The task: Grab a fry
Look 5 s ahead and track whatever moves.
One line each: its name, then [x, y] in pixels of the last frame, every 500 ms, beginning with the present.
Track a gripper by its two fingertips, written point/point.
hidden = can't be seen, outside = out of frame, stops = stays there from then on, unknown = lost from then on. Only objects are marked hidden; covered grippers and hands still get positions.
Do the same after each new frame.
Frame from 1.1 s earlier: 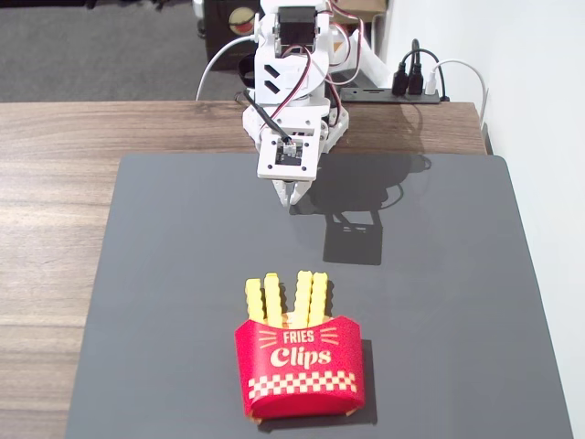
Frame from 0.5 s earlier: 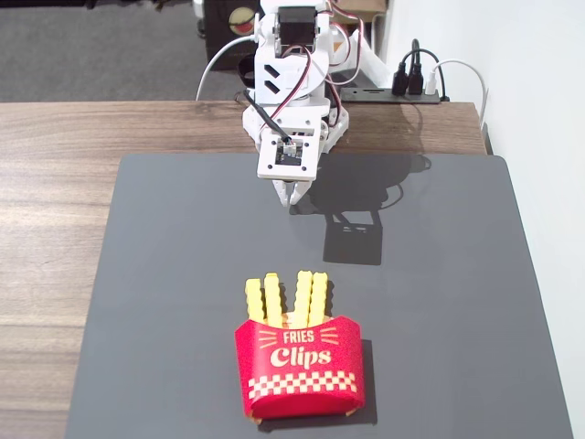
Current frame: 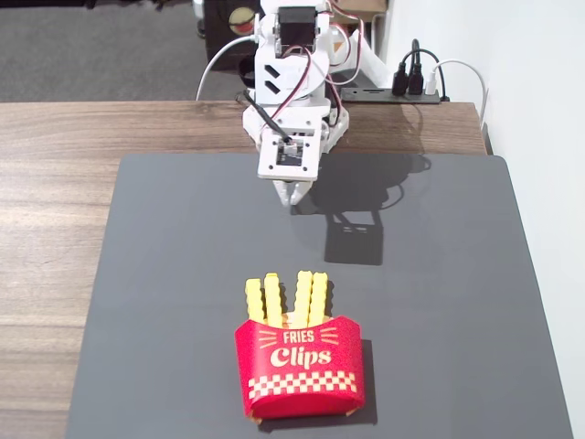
gripper: [287, 204]/[287, 204] [289, 203]/[289, 203] [276, 187]/[276, 187] [247, 199]/[266, 202] [241, 240]/[257, 242] [254, 273]/[268, 275] [261, 278]/[289, 280] [258, 285]/[289, 288] [259, 295]/[289, 297] [261, 296]/[273, 297] [267, 294]/[278, 295]

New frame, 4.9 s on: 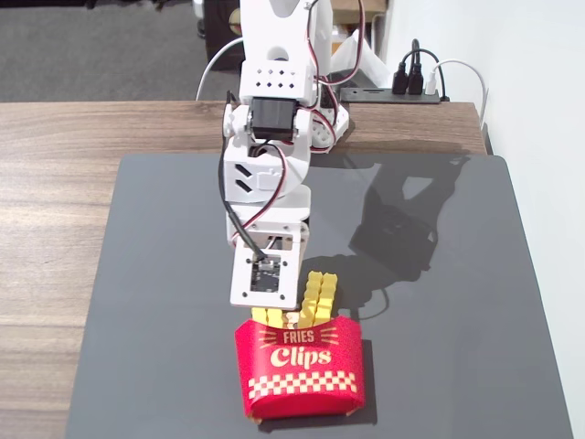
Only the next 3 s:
yellow crinkle fry clip: [277, 337] [279, 325] [278, 316] [286, 271] [282, 234] [278, 219] [283, 201]
gripper: [264, 296]/[274, 297] [272, 284]/[282, 285] [269, 279]/[278, 280] [276, 238]/[285, 238] [273, 190]/[281, 191] [266, 170]/[274, 171] [269, 152]/[278, 153]

